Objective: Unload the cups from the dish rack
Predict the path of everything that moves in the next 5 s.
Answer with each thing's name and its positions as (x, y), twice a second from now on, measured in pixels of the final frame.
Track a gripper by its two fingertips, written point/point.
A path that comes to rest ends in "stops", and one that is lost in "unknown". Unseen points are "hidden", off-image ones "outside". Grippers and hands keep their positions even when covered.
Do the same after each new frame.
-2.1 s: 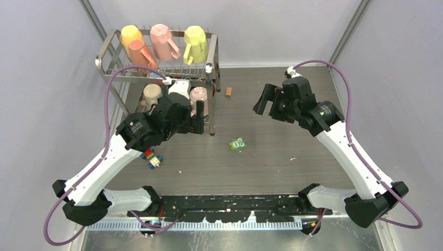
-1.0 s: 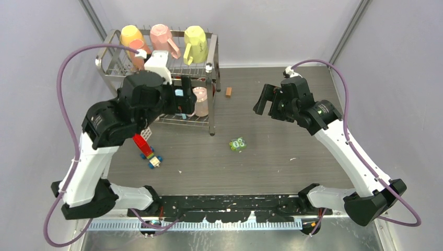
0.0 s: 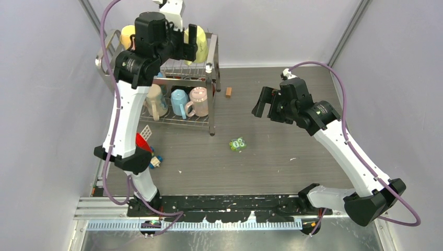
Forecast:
yellow-green mug: (196, 45) (196, 45) (196, 45) (196, 43) (196, 43) (195, 41) (195, 36) (200, 28) (222, 28) (241, 41) (248, 44)
robot's left gripper: (175, 42)/(197, 46) (182, 49)/(196, 52) (187, 57)/(196, 59) (190, 58)/(193, 58) (190, 57)/(193, 58) (189, 57)/(192, 58) (187, 51)/(190, 52) (190, 43)/(193, 44) (214, 45)/(217, 47) (236, 61)/(239, 63) (243, 64)/(246, 65)
robot's right gripper: (253, 112)/(274, 116) (254, 113)/(275, 118) (254, 114)/(275, 119) (255, 114)/(275, 119) (255, 114)/(275, 119) (255, 114)/(275, 119) (254, 112)/(275, 116) (253, 104)/(274, 108) (258, 90)/(279, 97) (268, 84)/(281, 89) (263, 52)/(268, 60)

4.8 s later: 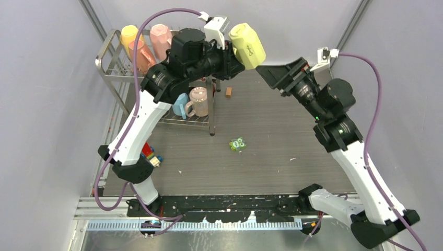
yellow-green mug: (247, 46) (250, 41) (255, 40) (259, 41) (265, 49) (272, 59) (273, 72) (271, 87) (269, 95) stops
robot's left gripper: (241, 65)/(244, 66) (247, 61)/(250, 62) (254, 59)/(256, 59) (259, 62)/(261, 61) (256, 70)/(265, 65) (246, 76)/(260, 73) (227, 89)/(241, 95) (201, 105)/(218, 114) (189, 111)/(207, 119) (190, 111)/(209, 119) (190, 110)/(210, 116)
robot's right gripper: (259, 66)/(268, 72) (269, 41)/(266, 48) (270, 40)/(263, 46) (263, 42)/(262, 43) (261, 46)/(260, 47) (270, 49)/(271, 51) (270, 72)/(272, 74) (264, 87)/(266, 88) (262, 93)/(264, 94) (257, 88)/(269, 92) (254, 83)/(271, 88)

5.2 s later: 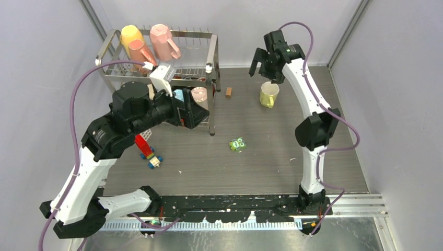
robot's left gripper: (189, 105)/(209, 112) (173, 81)/(198, 84) (155, 63)/(184, 60) (144, 56)/(171, 50) (137, 60)/(161, 53) (137, 61)/(151, 56) (141, 59)/(150, 55) (142, 60)/(153, 56) (149, 60)/(158, 57) stops
robot's right gripper: (252, 76)/(271, 82) (257, 80)/(277, 87) (261, 92)/(281, 99) (258, 93)/(277, 100) (257, 93)/(274, 100) (255, 93)/(273, 100) (254, 94)/(272, 101) (253, 95)/(270, 102) (252, 96)/(269, 103) stops

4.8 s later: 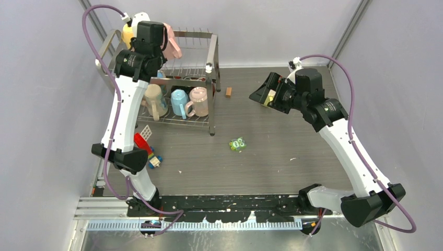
salmon-orange mug: hidden hidden hidden hidden (145, 53) (142, 50) (144, 45) (147, 41) (162, 41) (193, 46) (221, 54)
robot's left gripper: (150, 59)/(156, 57) (151, 58)/(154, 57) (149, 51)/(152, 50) (148, 49)/(151, 48) (149, 49)/(152, 47) (146, 43)/(149, 42) (148, 41)/(151, 39) (148, 35)/(150, 33) (162, 34)/(164, 32) (196, 39)/(198, 37) (232, 52)/(234, 50)
robot's right gripper: (251, 97)/(267, 104) (250, 97)/(267, 104) (248, 98)/(265, 105) (247, 98)/(264, 105) (243, 100)/(260, 106) (242, 96)/(258, 103) (240, 92)/(257, 99) (238, 87)/(254, 94) (238, 87)/(254, 94) (246, 92)/(263, 94) (243, 91)/(262, 88)

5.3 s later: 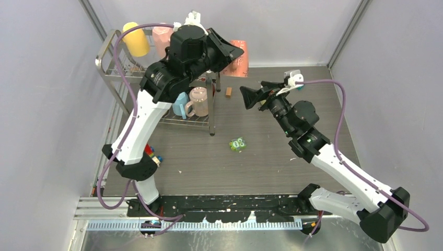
salmon-orange mug: (236, 58) (242, 58) (245, 60) (247, 62) (248, 63) (249, 64) (257, 63) (278, 59) (305, 63) (302, 81) (292, 91)
robot's left gripper: (240, 53)/(243, 51) (247, 52)/(249, 50) (250, 50)/(251, 48) (252, 55)/(254, 53) (255, 52)/(256, 50) (255, 54)/(259, 47) (250, 53)/(263, 36) (238, 55)/(256, 43) (223, 91)/(243, 92) (218, 127)/(236, 130) (215, 130)/(233, 135)
robot's right gripper: (242, 87)/(261, 81) (243, 80)/(265, 74) (245, 76)/(268, 69) (245, 70)/(266, 65) (256, 66)/(261, 64) (261, 65)/(263, 65) (267, 68)/(269, 68) (289, 61)/(292, 61) (313, 67)/(315, 68) (308, 91)/(310, 92) (298, 95)/(300, 96)

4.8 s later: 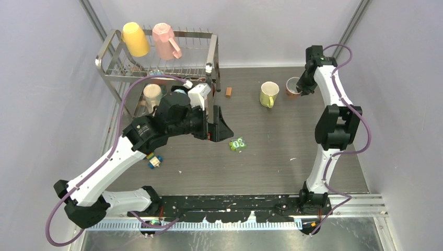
salmon-orange mug: (294, 88) (290, 95) stops
robot's left gripper: (215, 130)/(233, 134) (215, 131)/(233, 135) (215, 131)/(233, 136) (216, 128)/(234, 133) (204, 101)/(226, 106) (175, 61)/(204, 62) (159, 37)/(187, 32) (160, 45)/(183, 40) (163, 50)/(178, 47) (158, 50)/(167, 48) (161, 55)/(169, 52)
robot's right gripper: (300, 94)/(302, 95) (296, 100)/(297, 101) (292, 99)/(297, 102) (290, 89)/(306, 100) (288, 85)/(307, 97) (281, 86)/(301, 97) (276, 86)/(296, 96) (275, 86)/(295, 96) (274, 87)/(293, 97) stops

